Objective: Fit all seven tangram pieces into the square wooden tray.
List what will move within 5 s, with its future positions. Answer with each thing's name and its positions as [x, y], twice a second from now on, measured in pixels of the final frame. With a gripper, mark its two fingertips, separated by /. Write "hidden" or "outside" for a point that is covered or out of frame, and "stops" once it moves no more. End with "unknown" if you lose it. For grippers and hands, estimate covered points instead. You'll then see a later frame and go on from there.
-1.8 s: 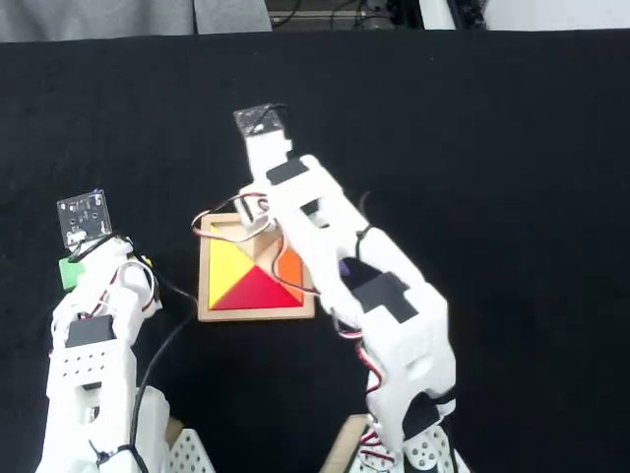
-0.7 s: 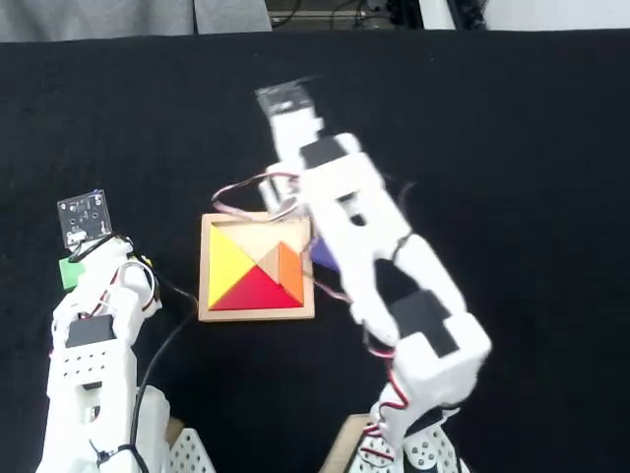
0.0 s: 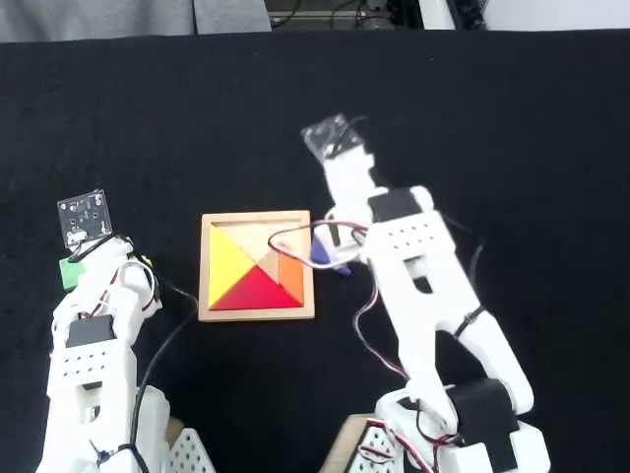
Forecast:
purple triangle: [326, 253] hidden hidden hidden hidden [340, 242] [342, 241] [345, 240] [346, 237] [346, 234] [346, 231]
right gripper: [336, 245]/[358, 234] [321, 269]/[346, 247] [321, 265]/[343, 246] [320, 262]/[340, 245] [322, 258]/[339, 242] [330, 251]/[347, 237] [335, 247]/[352, 234] [338, 246]/[356, 233] [339, 243]/[356, 230] [339, 241]/[356, 227] [339, 238]/[355, 224]

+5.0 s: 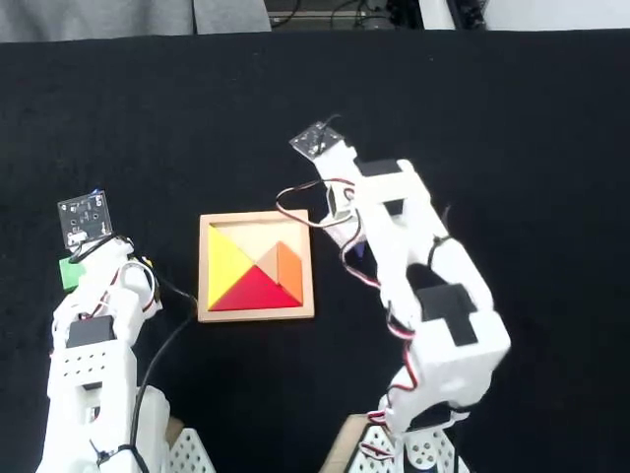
purple triangle: [346, 231] [345, 228] [330, 221] [289, 216] [286, 225] [285, 233] stops
left gripper: [131, 270]/[144, 265] [131, 270]/[144, 265] [131, 270]/[144, 265] [131, 270]/[144, 265] [131, 270]/[144, 265] [131, 270]/[144, 265] [130, 270]/[143, 265] [117, 263]/[129, 260] [79, 231]/[94, 230] [82, 215]/[98, 216] [83, 208]/[101, 212]
right gripper: [339, 238]/[355, 224] [337, 236]/[353, 221] [323, 229]/[339, 214] [283, 225]/[297, 207] [281, 234]/[294, 214] [279, 240]/[294, 219] [313, 222]/[334, 206] [344, 235]/[365, 223] stops

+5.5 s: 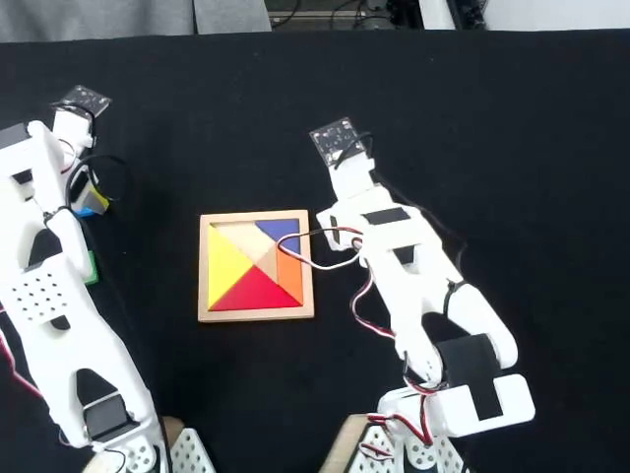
small blue triangle: [89, 206] [90, 208] [91, 210] [92, 212] [93, 214] [113, 212] [192, 224] [229, 225] [233, 228] [229, 231] [218, 238]
large yellow triangle: [224, 266] [224, 266] [224, 266] [224, 266] [224, 266] [224, 266] [224, 266] [224, 266] [225, 267] [223, 270] [217, 278]
left gripper: [84, 201]/[103, 209] [84, 202]/[106, 212] [85, 205]/[107, 226] [86, 205]/[103, 238] [89, 207]/[99, 233] [109, 206]/[118, 230] [188, 218]/[194, 241] [224, 219]/[227, 242] [229, 220]/[232, 243] [225, 222]/[228, 244] [220, 230]/[231, 248]
right gripper: [344, 237]/[363, 226] [344, 237]/[363, 226] [344, 237]/[363, 226] [344, 237]/[363, 226] [344, 237]/[363, 226] [347, 237]/[367, 225] [366, 232]/[387, 223] [377, 227]/[398, 220] [383, 225]/[404, 219] stops

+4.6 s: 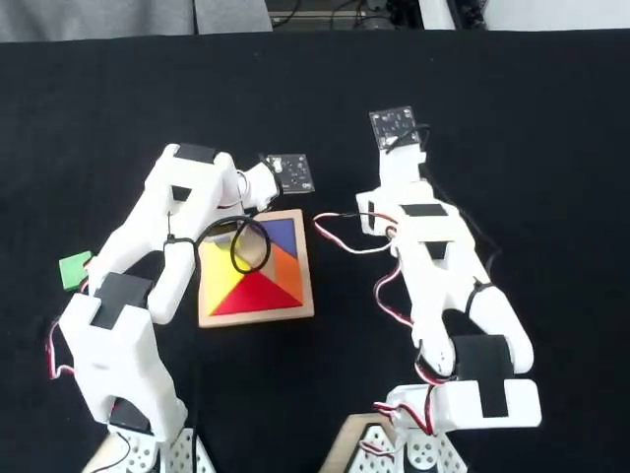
small blue triangle: [227, 232] [216, 239] stops
green square: [78, 270] [78, 270] [78, 270] [78, 270] [78, 270] [78, 270] [79, 271] [81, 271] [106, 266] [198, 248] [217, 243]
left gripper: [224, 223]/[227, 244] [219, 232]/[231, 248] [222, 229]/[236, 240] [218, 231]/[230, 240] [162, 237]/[175, 248] [75, 243]/[93, 257] [73, 251]/[95, 280] [73, 257]/[97, 296] [99, 252]/[116, 283] [191, 235]/[205, 261] [208, 235]/[226, 255]

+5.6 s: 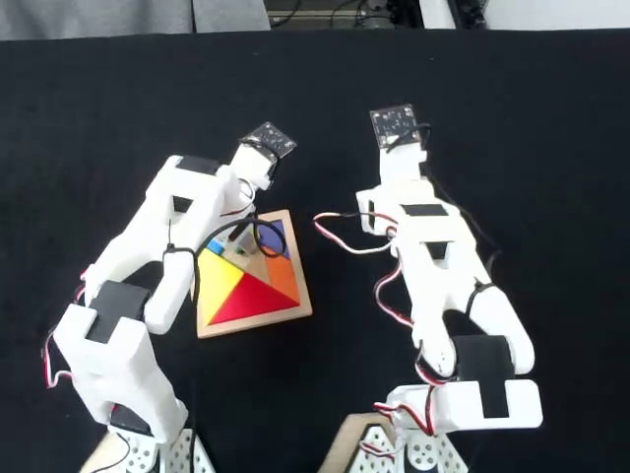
left gripper: [229, 235]/[251, 247] [234, 244]/[253, 251] [240, 252]/[254, 253] [246, 257]/[256, 251] [244, 254]/[252, 247] [229, 239]/[236, 234] [201, 209]/[208, 200] [148, 174]/[156, 162] [78, 206]/[89, 205] [52, 272]/[62, 273] [82, 271]/[91, 271]
right gripper: [384, 225]/[405, 219] [384, 225]/[405, 219] [384, 225]/[405, 219] [384, 225]/[405, 219] [384, 225]/[405, 219] [384, 225]/[405, 219] [384, 225]/[405, 219] [387, 214]/[407, 209] [408, 182]/[422, 180] [444, 234]/[452, 233] [437, 238]/[446, 237]

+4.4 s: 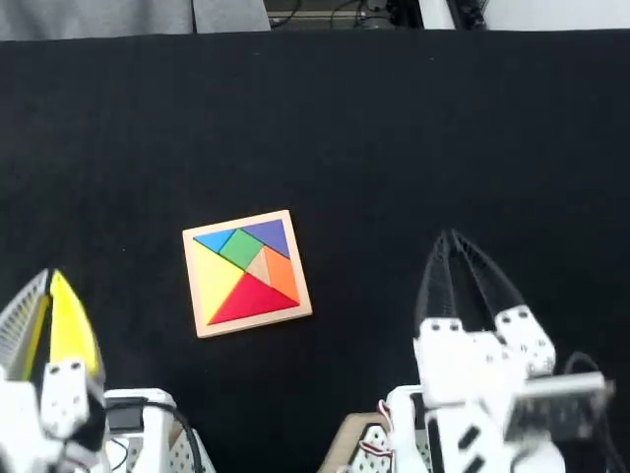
left gripper: [47, 269]/[57, 270] [73, 285]/[82, 285] [119, 216]/[127, 216] [117, 229]/[127, 228] [128, 259]/[138, 259] [147, 314]/[160, 314] [156, 319]/[170, 319] stops
right gripper: [444, 231]/[453, 230] [442, 249]/[451, 247] [416, 195]/[424, 195] [394, 203]/[403, 202] [390, 237]/[399, 236] [392, 323]/[403, 320] stops

